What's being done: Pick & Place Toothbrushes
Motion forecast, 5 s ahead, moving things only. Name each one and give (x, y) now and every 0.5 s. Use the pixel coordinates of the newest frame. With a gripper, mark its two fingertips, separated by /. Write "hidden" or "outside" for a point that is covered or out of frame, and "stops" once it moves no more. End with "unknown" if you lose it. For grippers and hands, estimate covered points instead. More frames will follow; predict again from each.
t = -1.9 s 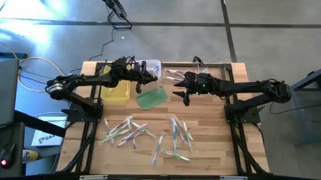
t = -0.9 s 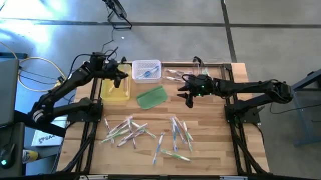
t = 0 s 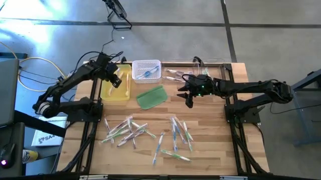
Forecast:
robot's left gripper: (118, 78)/(118, 78) (120, 81)/(120, 81) (119, 79)/(121, 80) (121, 75)/(123, 78) (121, 75)/(123, 77) (129, 76)/(131, 80) (136, 89)/(136, 93) (139, 97)/(138, 102) stops
robot's right gripper: (177, 95)/(178, 91) (177, 95)/(178, 91) (177, 95)/(178, 91) (177, 95)/(178, 91) (177, 93)/(178, 89) (177, 93)/(178, 89) (176, 93)/(178, 89) (176, 94)/(177, 90) (176, 100)/(177, 96) (178, 106)/(180, 102) (184, 117)/(187, 115)

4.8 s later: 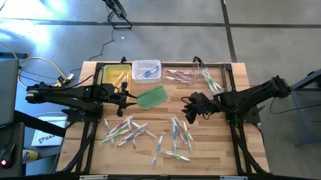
wrapped green toothbrush: (188, 136) (188, 136) (188, 136) (188, 136) (188, 136) (188, 136) (189, 136) (193, 134) (195, 126) (199, 112) (208, 86)
robot's right gripper: (182, 111)/(184, 108) (184, 124)/(187, 122) (185, 128)/(188, 126) (184, 128)/(187, 126) (183, 128)/(186, 125) (182, 126)/(186, 124) (184, 126)/(187, 123) (185, 126)/(187, 125) (185, 125)/(185, 125) (185, 101)/(186, 101) (198, 71)/(199, 71)

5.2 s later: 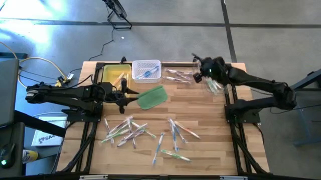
robot's left gripper: (139, 93)/(139, 98) (140, 88)/(140, 92) (140, 88)/(140, 92) (140, 88)/(140, 92) (140, 88)/(140, 92) (140, 87)/(140, 92) (140, 91)/(140, 96) (140, 91)/(140, 96) (140, 92)/(140, 97) (143, 101)/(142, 106) (141, 99)/(141, 105)
robot's right gripper: (200, 66)/(200, 65) (205, 64)/(205, 64) (204, 71)/(205, 71) (204, 69)/(208, 67) (197, 65)/(198, 64) (182, 73)/(182, 73) (177, 83)/(177, 82) (177, 84)/(177, 84) (177, 84)/(177, 84) (177, 83)/(177, 83) (180, 91)/(180, 91)

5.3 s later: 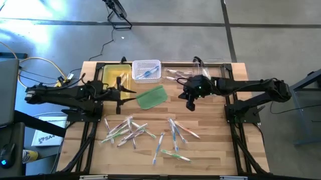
wrapped orange toothbrush: (188, 130) (188, 130) (188, 130) (188, 130) (188, 130) (188, 130) (188, 124) (185, 114) (175, 104) (170, 86) (169, 72)
robot's left gripper: (137, 93)/(137, 98) (137, 92)/(137, 97) (137, 92)/(137, 97) (137, 92)/(137, 97) (137, 92)/(137, 97) (137, 92)/(137, 97) (135, 89)/(135, 94) (135, 85)/(135, 90) (144, 84)/(144, 89) (146, 65)/(147, 70) (153, 64)/(153, 68)
robot's right gripper: (179, 97)/(179, 97) (187, 110)/(187, 110) (191, 126)/(193, 123) (194, 136)/(196, 131) (193, 134)/(196, 129) (194, 132)/(195, 131) (196, 128)/(196, 127) (192, 115)/(193, 115) (181, 108)/(182, 107) (172, 85)/(172, 84) (168, 76)/(168, 75)

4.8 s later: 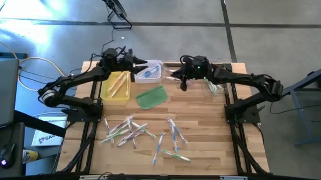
wrapped orange toothbrush: (170, 71) (168, 72) (167, 73) (165, 73) (165, 73) (165, 73) (165, 73) (164, 71) (145, 66) (132, 73) (126, 81)
robot's left gripper: (148, 62)/(148, 66) (156, 67)/(156, 71) (158, 67)/(158, 72) (158, 65)/(158, 69) (159, 67)/(160, 72) (160, 67)/(160, 71) (160, 68)/(160, 68) (158, 65)/(158, 65) (142, 60)/(142, 60) (131, 69)/(131, 69) (125, 72)/(125, 73)
robot's right gripper: (171, 75)/(171, 74) (164, 76)/(164, 76) (163, 75)/(164, 75) (164, 74)/(164, 74) (164, 73)/(164, 72) (164, 73)/(164, 73) (164, 74)/(164, 72) (171, 76)/(174, 68) (185, 75)/(187, 69) (184, 80)/(184, 80) (184, 82)/(184, 82)

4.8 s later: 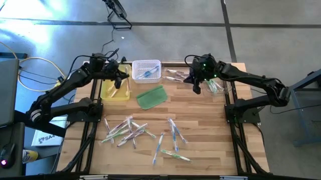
wrapped orange toothbrush: (128, 80) (122, 82) (118, 82) (118, 81) (117, 82) (119, 85) stops
robot's left gripper: (129, 75)/(129, 75) (119, 73)/(119, 73) (120, 76)/(120, 76) (120, 78)/(120, 78) (118, 78)/(119, 79) (117, 77)/(120, 80) (117, 77)/(120, 79) (118, 72)/(121, 75) (127, 71)/(129, 76) (138, 86)/(137, 93) (142, 95)/(140, 102)

